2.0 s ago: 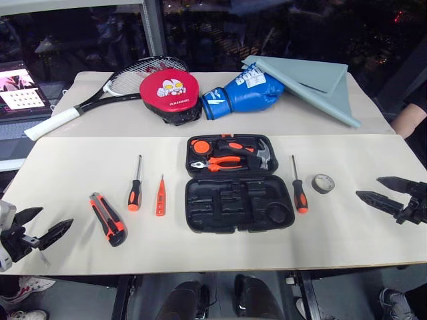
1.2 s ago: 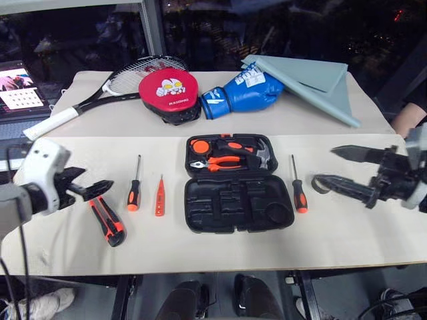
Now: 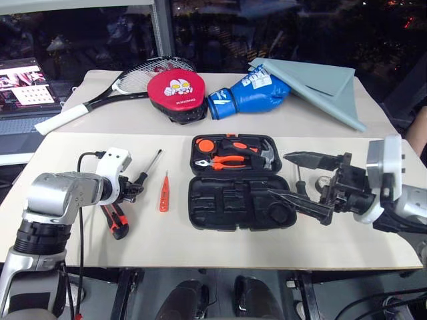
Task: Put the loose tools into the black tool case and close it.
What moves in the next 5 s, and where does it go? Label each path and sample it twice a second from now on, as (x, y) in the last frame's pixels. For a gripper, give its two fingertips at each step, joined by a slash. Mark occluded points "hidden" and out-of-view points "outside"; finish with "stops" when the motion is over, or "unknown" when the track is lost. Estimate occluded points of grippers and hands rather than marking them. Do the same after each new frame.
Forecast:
black and orange flathead screwdriver: (142, 177) (198, 174) (231, 177) (230, 181) stops
left gripper: (143, 189)/(133, 186) (190, 182)/(186, 177) (218, 181)/(216, 175) (217, 186)/(216, 179) (217, 191)/(219, 177) (223, 190)/(227, 174) (233, 177)/(234, 174) (233, 178)/(234, 175) (233, 181)/(234, 178) (236, 182)/(237, 179) (215, 169)/(218, 142)
right gripper: (268, 190)/(283, 156) (281, 203)/(300, 174) (291, 210)/(312, 184) (295, 201)/(318, 178) (296, 198)/(320, 177) (296, 198)/(320, 177) (296, 198)/(320, 178) (296, 199)/(320, 179) (296, 199)/(320, 179) (296, 198)/(320, 179) (359, 221)/(395, 217)

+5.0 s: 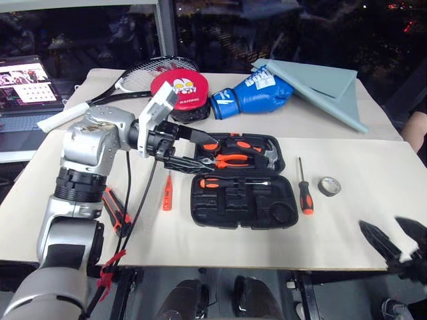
black and orange flathead screwdriver: (231, 183) (228, 184) (225, 185) (224, 184) (224, 183) (223, 183) (223, 183) (223, 183) (223, 183) (222, 183) (220, 183)
black and orange Phillips screwdriver: (304, 190) (302, 189) (294, 187) (275, 188) (256, 188) (252, 189) (252, 189) (252, 191) (252, 191) (250, 191) (245, 190)
orange voltage tester pen: (167, 193) (164, 194) (162, 195) (161, 195) (160, 195) (159, 195) stops
orange and black utility knife: (116, 211) (112, 214) (109, 216) (108, 217) (107, 217) (107, 217) (107, 217) (107, 217) (107, 217) (106, 218) (103, 220)
roll of tape: (329, 187) (326, 185) (323, 183) hidden hidden hidden hidden (321, 183) (321, 183) hidden hidden
left gripper: (215, 169)/(218, 142) (219, 176)/(222, 145) (221, 179)/(224, 146) (220, 177)/(222, 143) stops
right gripper: (359, 221)/(395, 217) (319, 204)/(345, 197) (288, 196)/(311, 192) (278, 195)/(291, 186) (267, 194)/(270, 181) (265, 196)/(265, 182) (266, 198)/(265, 180) (264, 191)/(262, 165) (249, 185)/(249, 178) (244, 188)/(244, 185) (240, 188)/(240, 185)

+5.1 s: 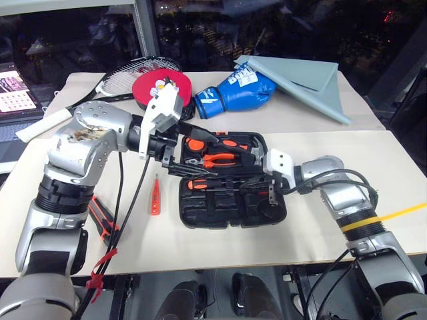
black and orange flathead screwdriver: (219, 183) (222, 183) (227, 183) (223, 184) (223, 184) (223, 183) (223, 183) (224, 183) (226, 183) (228, 183) (230, 183)
black and orange Phillips screwdriver: (244, 190) (247, 190) (251, 191) (248, 191) (248, 191) (248, 191) (249, 191) (250, 191) (251, 191) (253, 191) (255, 191)
orange voltage tester pen: (155, 197) (159, 196) (163, 194) (161, 196) (165, 198) (149, 177) (156, 186) (165, 187) (189, 189) (212, 191) (218, 195)
orange and black utility knife: (103, 221) (106, 218) (112, 213) (107, 217) (108, 216) (107, 216) (106, 216) (107, 216) (109, 215) (110, 214) (111, 213)
left gripper: (218, 174)/(220, 140) (186, 189)/(179, 159) (135, 210)/(115, 191) (167, 197)/(153, 194) (169, 199)/(161, 195) (155, 178)/(146, 173) (163, 189)/(152, 182) (169, 193)/(159, 186) (188, 194)/(182, 186) (206, 195)/(206, 187) (212, 199)/(213, 191)
right gripper: (240, 187)/(240, 185) (243, 191)/(244, 178) (248, 200)/(252, 164) (240, 202)/(250, 165) (239, 199)/(254, 163) (248, 203)/(262, 170) (250, 202)/(265, 170) (250, 201)/(267, 169) (249, 205)/(266, 173) (248, 210)/(265, 178) (248, 209)/(267, 177)

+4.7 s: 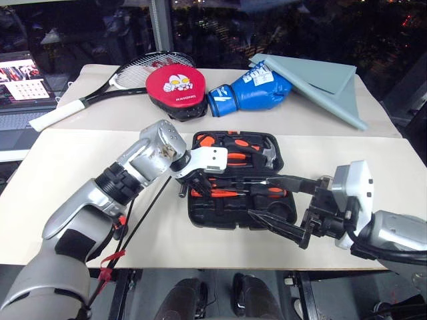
orange and black utility knife: (111, 213) (111, 213) (111, 213) (111, 213) (111, 213) (111, 213) (111, 213) (111, 213) (113, 213) (106, 218) (104, 219)
left gripper: (209, 197)/(210, 189) (213, 200)/(214, 193) (213, 201)/(215, 192) (222, 178)/(222, 168) (226, 183)/(225, 177) (227, 192)/(226, 189) (225, 195)/(224, 193) (223, 196)/(222, 193) (220, 199)/(219, 196) (170, 192)/(159, 180) (141, 195)/(121, 183)
right gripper: (248, 211)/(266, 179) (248, 207)/(268, 176) (248, 205)/(268, 173) (249, 206)/(268, 176) (253, 206)/(273, 177) (256, 204)/(276, 177) (255, 203)/(276, 176) (255, 201)/(276, 174) (256, 197)/(277, 171) (250, 196)/(265, 167) (237, 198)/(249, 168)

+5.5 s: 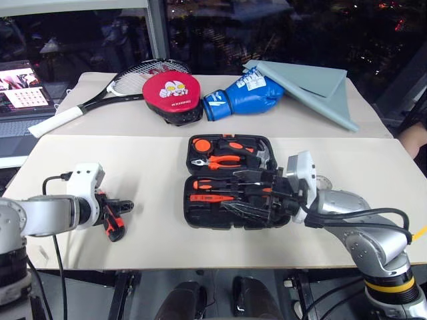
black and orange flathead screwdriver: (224, 185) (220, 185) (220, 185) (220, 185) (225, 184) (231, 183) (232, 183) (234, 183) stops
black and orange Phillips screwdriver: (249, 191) (245, 191) (244, 191) (244, 191) (250, 192) (256, 193) (257, 192) (259, 192) stops
orange voltage tester pen: (214, 198) (210, 198) (209, 198) (209, 198) (214, 197) (219, 197) (220, 198) (222, 196) stops
orange and black utility knife: (107, 215) (105, 215) (104, 216) (96, 218) (115, 193) (171, 179) (227, 199) (231, 211) (236, 214) stops
roll of tape: (321, 185) (318, 184) (317, 184) (317, 184) (325, 187) (331, 189) (332, 188) (333, 189) stops
left gripper: (133, 205)/(107, 202) (118, 198)/(96, 196) (115, 208)/(96, 207) (105, 213)/(90, 212) (117, 196)/(108, 190) (164, 186)/(161, 175) (218, 206)/(218, 192) (223, 218)/(223, 204) (230, 217)/(228, 203) (237, 207)/(235, 186) (245, 200)/(244, 178)
right gripper: (221, 203)/(233, 173) (213, 205)/(224, 174) (209, 204)/(222, 174) (211, 204)/(225, 174) (224, 217)/(236, 185) (238, 229)/(249, 195) (253, 235)/(265, 203) (259, 236)/(273, 204) (259, 233)/(275, 202) stops

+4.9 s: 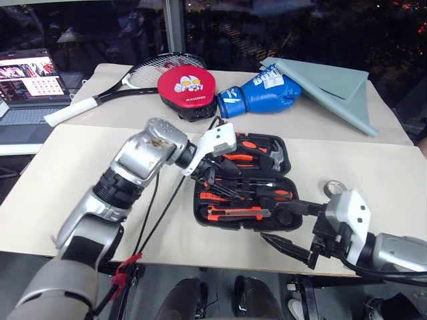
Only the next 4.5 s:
left gripper: (242, 199)/(241, 172) (249, 204)/(248, 197) (246, 209)/(245, 206) (242, 208)/(242, 205) (236, 207)/(236, 204) (231, 214)/(231, 211) (221, 205)/(221, 192) (215, 196)/(218, 166) (219, 186)/(222, 152) (223, 184)/(225, 148)
right gripper: (260, 234)/(276, 203) (262, 236)/(278, 206) (262, 235)/(278, 204) (261, 232)/(278, 202) (261, 233)/(278, 203) (260, 233)/(278, 203) (293, 225)/(312, 200) (341, 210)/(365, 189) (325, 199)/(342, 179) (321, 195)/(330, 185)

